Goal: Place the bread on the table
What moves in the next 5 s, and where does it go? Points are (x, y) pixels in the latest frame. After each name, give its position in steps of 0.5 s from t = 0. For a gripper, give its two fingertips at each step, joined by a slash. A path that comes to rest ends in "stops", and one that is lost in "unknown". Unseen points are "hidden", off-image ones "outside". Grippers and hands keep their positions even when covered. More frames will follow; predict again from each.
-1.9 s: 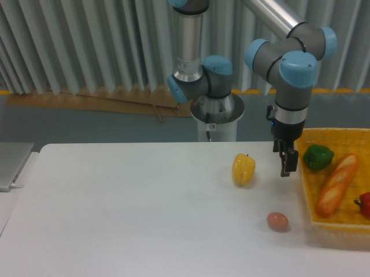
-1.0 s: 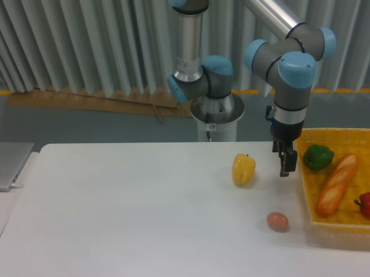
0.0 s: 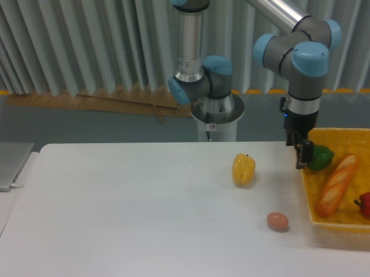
gripper: (299, 167)/(290, 146) (321, 164)/(312, 143) (328, 168)/(318, 147) (330, 173)/(321, 152) (336, 176)/(326, 154) (342, 188)/(333, 165) (345, 197)/(337, 174) (344, 202)/(335, 179) (343, 195)/(325, 174) (342, 195)/(325, 174) (339, 195)/(328, 181)

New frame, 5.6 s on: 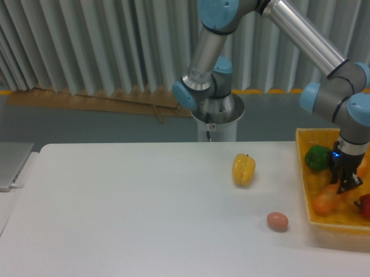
baguette bread: (343, 186) (344, 188) (345, 188) (345, 189) (344, 189) (344, 187) (349, 188) (348, 183) (342, 177) (332, 171) (301, 170)
gripper: (341, 192)/(333, 182) (343, 187)/(335, 177) (350, 201)/(332, 179) (345, 207)/(329, 184) (341, 210)/(325, 187) (339, 204)/(332, 194) (339, 201)/(334, 193) (343, 197)/(337, 189) (343, 188)/(338, 182) (324, 185)/(319, 178) (285, 185)/(282, 177)

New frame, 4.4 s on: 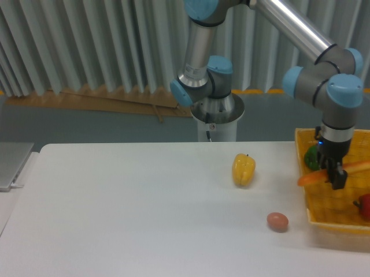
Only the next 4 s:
baguette bread: (338, 172) (309, 170) (272, 172) (241, 176) (227, 188) (224, 203) (222, 215) (220, 227) (219, 234)
gripper: (328, 187)/(324, 180) (294, 184)/(290, 177) (261, 187)/(257, 180) (230, 192)/(225, 185) (219, 205)/(214, 198) (217, 216)/(212, 208) (220, 218)/(208, 197) (227, 212)/(215, 190) (229, 187)/(217, 165)

